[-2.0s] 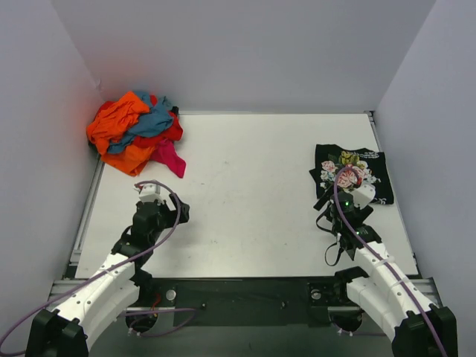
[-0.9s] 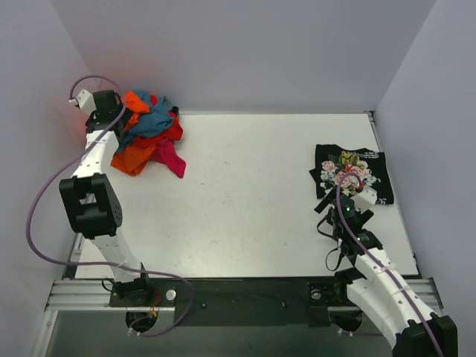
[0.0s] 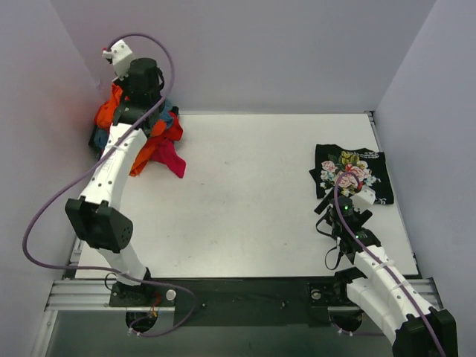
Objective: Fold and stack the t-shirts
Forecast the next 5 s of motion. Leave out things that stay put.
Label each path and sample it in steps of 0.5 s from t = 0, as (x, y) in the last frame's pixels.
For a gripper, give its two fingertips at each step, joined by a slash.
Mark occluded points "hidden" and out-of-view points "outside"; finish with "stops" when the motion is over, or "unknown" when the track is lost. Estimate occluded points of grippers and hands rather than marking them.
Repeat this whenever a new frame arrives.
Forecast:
orange t-shirt: (128, 110) (213, 125) (264, 148) (257, 163) (251, 176) (240, 181) (234, 185) (233, 185) (232, 176) (230, 166) (229, 173)
robot's left gripper: (134, 83)/(134, 83) (227, 57)/(227, 57) (180, 166)/(201, 158) (200, 182)/(216, 178) (204, 205)/(210, 204) (181, 198)/(181, 198) (177, 204)/(177, 204) (177, 203)/(177, 203) (178, 167)/(178, 167) (137, 100)/(137, 100) (160, 125)/(160, 125)
robot's right gripper: (323, 204)/(346, 218) (323, 204)/(345, 218) (312, 204)/(336, 215) (306, 182)/(327, 190) (311, 185)/(331, 195) (310, 181)/(326, 192) (300, 187)/(311, 195) (298, 197)/(301, 200) (307, 151)/(308, 152) (338, 104)/(340, 106) (325, 122)/(327, 124)

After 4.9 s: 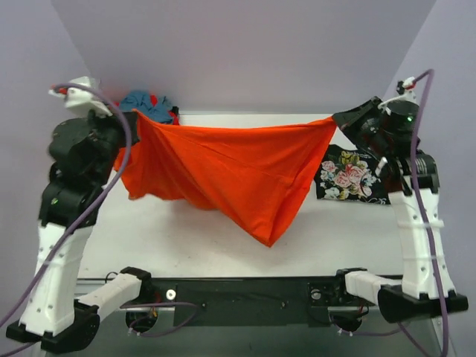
orange t-shirt: (228, 170) (234, 188) (240, 206) (242, 210) (242, 210) (242, 210) (242, 210) (242, 210) (242, 210) (242, 204) (245, 196)
robot's left gripper: (138, 112)/(138, 112) (187, 161)/(187, 161) (187, 157)/(187, 157) (187, 155)/(187, 155) (188, 155)/(188, 155) (188, 155)/(188, 155) (188, 155)/(188, 155) (188, 155)/(188, 155) (189, 156)/(189, 156) (189, 153)/(189, 153) (193, 139)/(204, 136)
robot's right gripper: (334, 115)/(336, 117) (305, 164)/(314, 171) (290, 198)/(299, 203) (286, 206)/(295, 212) (286, 206)/(295, 211) (283, 206)/(292, 210) (284, 208)/(292, 213) (283, 210)/(290, 213) (287, 210)/(288, 211) (300, 182)/(302, 184) (317, 141)/(318, 142)

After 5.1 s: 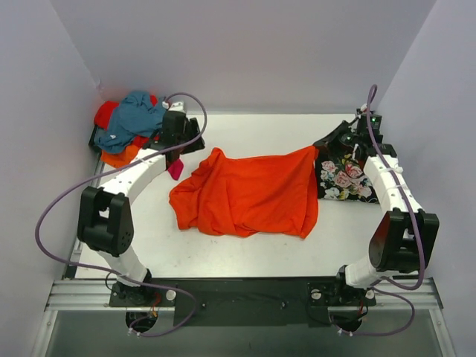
orange t-shirt: (246, 194) (246, 195) (246, 195) (244, 186) (230, 161) (195, 142) (221, 144) (230, 74) (251, 129) (248, 173) (245, 181)
robot's left gripper: (189, 146)/(203, 142) (190, 169)/(203, 166) (203, 165)/(203, 165) (199, 141)/(199, 141) (168, 81)/(168, 81) (65, 68)/(65, 68) (160, 56)/(160, 56) (145, 4)/(145, 4) (187, 138)/(187, 138) (175, 199)/(175, 199) (182, 206)/(182, 206)
robot's right gripper: (315, 144)/(316, 145) (312, 148)/(313, 149) (312, 148)/(313, 149) (311, 138)/(312, 139) (328, 96)/(329, 98) (365, 120)/(366, 120) (338, 101)/(339, 103) (354, 55)/(355, 57) (330, 152)/(330, 154) (329, 216)/(329, 218) (322, 213)/(323, 215)

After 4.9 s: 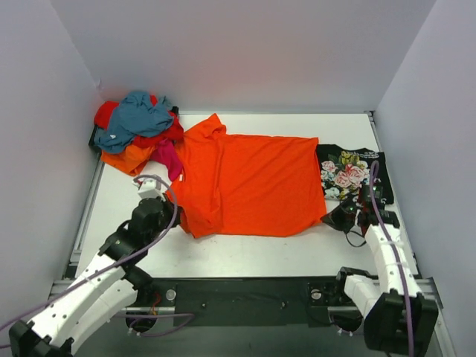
orange t-shirt: (245, 182) (245, 176) (244, 172) stops
robot's left gripper: (181, 208)/(181, 208) (184, 179)/(184, 179) (189, 162)/(189, 162) (193, 148)/(193, 148) (191, 143)/(191, 143) (186, 145)/(186, 145) (178, 150)/(178, 150) (171, 155)/(171, 155) (184, 153)/(184, 153) (197, 141)/(197, 141) (188, 141)/(200, 140)
robot's right gripper: (322, 218)/(323, 220) (324, 197)/(325, 199) (325, 186)/(326, 187) (327, 185)/(329, 186) (327, 179)/(328, 180) (324, 179)/(326, 181) (321, 179)/(322, 180) (319, 179)/(320, 180) (319, 175)/(323, 180) (317, 192)/(325, 200) (317, 203)/(323, 211)

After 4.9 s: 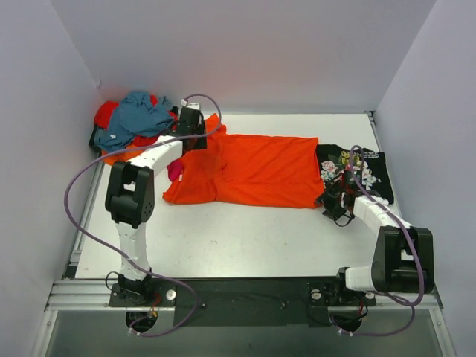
orange t-shirt: (244, 168) (244, 168) (245, 169) (246, 169) (246, 171) (245, 173) (245, 175) (245, 175) (244, 175) (244, 170) (245, 186)
robot's left gripper: (192, 144)/(203, 144) (169, 164)/(178, 160) (171, 206)/(176, 203) (174, 208)/(183, 202) (173, 200)/(173, 200) (164, 207)/(165, 206) (162, 218)/(170, 212) (159, 212)/(170, 204) (164, 206)/(164, 206) (163, 193)/(163, 193) (163, 230)/(163, 230)
robot's right gripper: (316, 203)/(323, 212) (320, 203)/(321, 205) (331, 206)/(332, 207) (328, 205)/(329, 207) (327, 205)/(329, 206) (327, 207)/(328, 208) (326, 209)/(327, 211) (326, 210)/(327, 211) (325, 211)/(326, 212) (331, 197)/(332, 198) (333, 231)/(334, 233)

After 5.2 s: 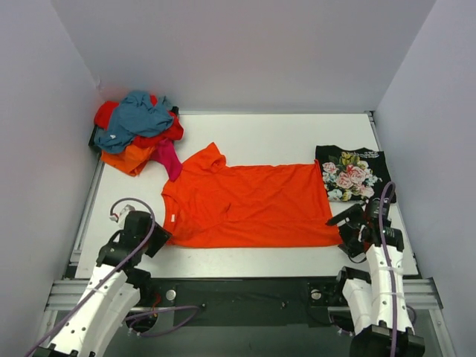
robot's left gripper: (163, 243)/(171, 234) (171, 202)/(180, 197) (188, 187)/(195, 185) (193, 184)/(198, 183) (197, 185)/(197, 185) (192, 187)/(195, 186) (195, 189)/(195, 189) (196, 180)/(196, 180) (202, 178)/(202, 178) (205, 175)/(205, 175) (195, 170)/(195, 170)
robot's right gripper: (327, 224)/(339, 244) (268, 197)/(279, 200) (235, 204)/(242, 206) (226, 199)/(233, 201) (226, 204)/(228, 204) (227, 205)/(228, 206) (227, 205)/(228, 206) (230, 201)/(231, 202) (233, 202)/(234, 202) (234, 201)/(239, 201) (221, 203)/(223, 203)

